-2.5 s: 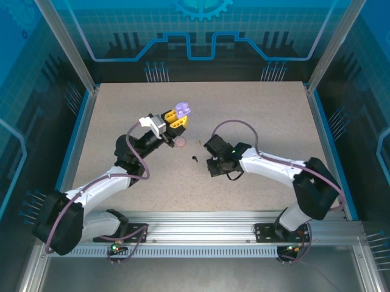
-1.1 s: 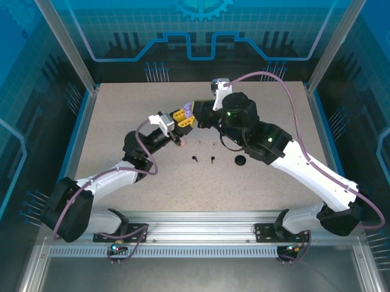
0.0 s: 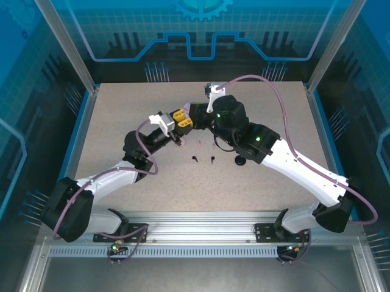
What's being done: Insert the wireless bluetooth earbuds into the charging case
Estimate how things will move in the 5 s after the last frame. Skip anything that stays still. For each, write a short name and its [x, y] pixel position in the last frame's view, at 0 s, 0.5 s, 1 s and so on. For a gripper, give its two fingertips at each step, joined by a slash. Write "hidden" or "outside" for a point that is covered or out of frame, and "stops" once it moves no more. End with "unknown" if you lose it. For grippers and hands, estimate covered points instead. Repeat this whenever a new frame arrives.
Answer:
purple charging case: [190, 110] [190, 110] [190, 109] [191, 110] [194, 115] [193, 124] [183, 135] [170, 140] [164, 146] [164, 152] [165, 154]
robot's left gripper: [191, 112]/[195, 116] [192, 112]/[195, 117] [191, 111]/[194, 116] [192, 112]/[195, 117] [194, 115]/[197, 119] [195, 116]/[198, 121] [183, 137]/[186, 139] [166, 144]/[169, 144] [164, 151]/[167, 150] [165, 155]/[167, 153] [163, 157]/[166, 155]
robot's right gripper: [192, 106]/[194, 106] [192, 107]/[197, 107] [191, 97]/[206, 97] [192, 78]/[204, 79] [187, 99]/[190, 99] [213, 114]/[220, 114] [227, 144]/[237, 145] [231, 155]/[241, 156] [231, 154]/[242, 155] [233, 153]/[245, 154] [232, 151]/[245, 152]

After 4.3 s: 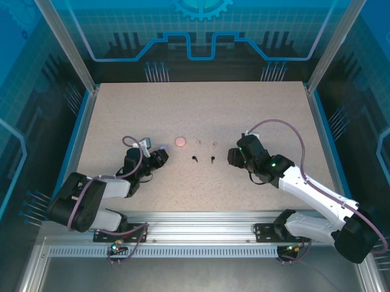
robot's left gripper: [165, 154]/[167, 152] [164, 157]/[166, 156] [162, 158]/[166, 154] [157, 151]/[163, 147] [152, 132]/[161, 129] [159, 125]/[167, 123] [161, 126]/[170, 124] stops
robot's right gripper: [232, 154]/[244, 155] [233, 152]/[245, 153] [232, 151]/[245, 152] [232, 147]/[249, 148] [229, 151]/[246, 149] [227, 157]/[243, 155] [226, 158]/[242, 157] [225, 158]/[242, 157] [226, 161]/[241, 155] [229, 165]/[243, 159] [230, 166]/[242, 161]

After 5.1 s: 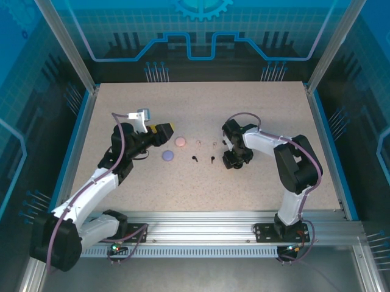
black charging case: [238, 164] [236, 164] hidden hidden hidden hidden hidden hidden hidden [202, 120] [200, 123]
robot's left gripper: [163, 126]/[173, 125] [164, 126]/[174, 125] [171, 126]/[180, 128] [189, 130]/[197, 138] [194, 128]/[200, 137] [193, 121]/[199, 129] [195, 120]/[200, 126] [197, 119]/[200, 123] [198, 119]/[201, 122] [199, 120]/[201, 123] [197, 125]/[199, 127]
robot's right gripper: [230, 166]/[241, 161] [231, 165]/[239, 162] [222, 138]/[231, 138] [201, 112]/[211, 114] [197, 109]/[207, 112] [195, 112]/[204, 115] [194, 114]/[203, 117] [195, 115]/[204, 117] [194, 113]/[205, 117] [200, 107]/[217, 112] [214, 114]/[229, 112]

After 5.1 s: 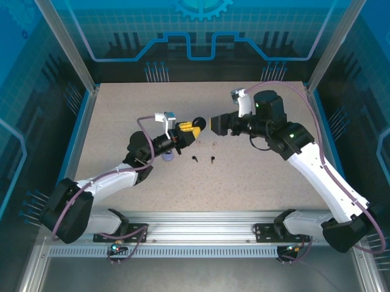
black charging case: [199, 124] [201, 125] [202, 126] [204, 128] [205, 131] [206, 132] [206, 132] [207, 131] [207, 130] [209, 128] [209, 123]
robot's left gripper: [197, 126]/[199, 128] [199, 127]/[200, 129] [201, 128]/[201, 131] [201, 131]/[202, 133] [204, 134]/[204, 136] [205, 135]/[204, 137] [205, 134]/[205, 136] [206, 134]/[206, 136] [206, 134]/[206, 136] [209, 132]/[209, 138] [204, 121]/[204, 130]
robot's right gripper: [211, 121]/[225, 117] [205, 132]/[215, 125] [205, 129]/[214, 123] [212, 120]/[221, 117] [212, 128]/[218, 124] [212, 129]/[217, 125] [212, 129]/[217, 125] [213, 128]/[214, 127] [214, 128]/[214, 128] [215, 125]/[215, 125] [216, 120]/[216, 120]

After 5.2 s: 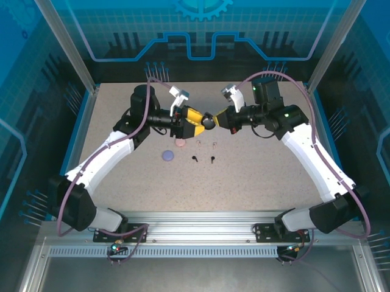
black charging case: [208, 121] [203, 120] [202, 121] [201, 122] [200, 121] [192, 120] [175, 114] [161, 107] stops
robot's left gripper: [205, 120]/[204, 129] [205, 123]/[204, 130] [203, 123]/[203, 129] [203, 125]/[202, 128] [203, 125]/[203, 127] [194, 124]/[195, 126] [177, 116]/[179, 118] [164, 109]/[167, 111] stops
robot's right gripper: [214, 119]/[214, 119] [209, 118]/[209, 118] [208, 118]/[208, 118] [207, 119]/[207, 119] [202, 119]/[208, 111] [208, 120]/[219, 113] [203, 141]/[215, 138] [189, 150]/[200, 148] [188, 155]/[197, 152] [189, 157]/[197, 155] [190, 159]/[197, 157]

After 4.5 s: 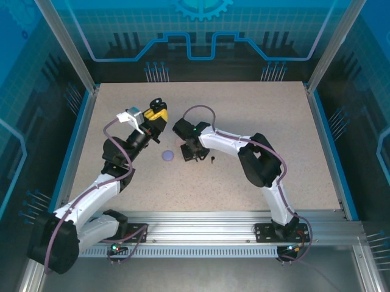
black charging case: [158, 106] [158, 106] [158, 106] [158, 106] [159, 106] [159, 106] [164, 108] [175, 112] [184, 116] [186, 118] hidden
robot's left gripper: [161, 108]/[164, 110] [161, 108]/[164, 110] [161, 108]/[164, 110] [161, 108]/[164, 110] [161, 108]/[164, 110] [162, 109]/[165, 110] [164, 108]/[167, 110] [173, 114]/[176, 117] [187, 118]/[190, 121] stops
robot's right gripper: [189, 157]/[197, 155] [190, 159]/[197, 157] [191, 159]/[197, 157] [192, 157]/[195, 156] [192, 157]/[195, 157] [195, 152]/[197, 151] [197, 122]/[199, 122] [203, 97]/[205, 97] [189, 106]/[191, 104] [183, 109]/[186, 107] [184, 112]/[186, 110]

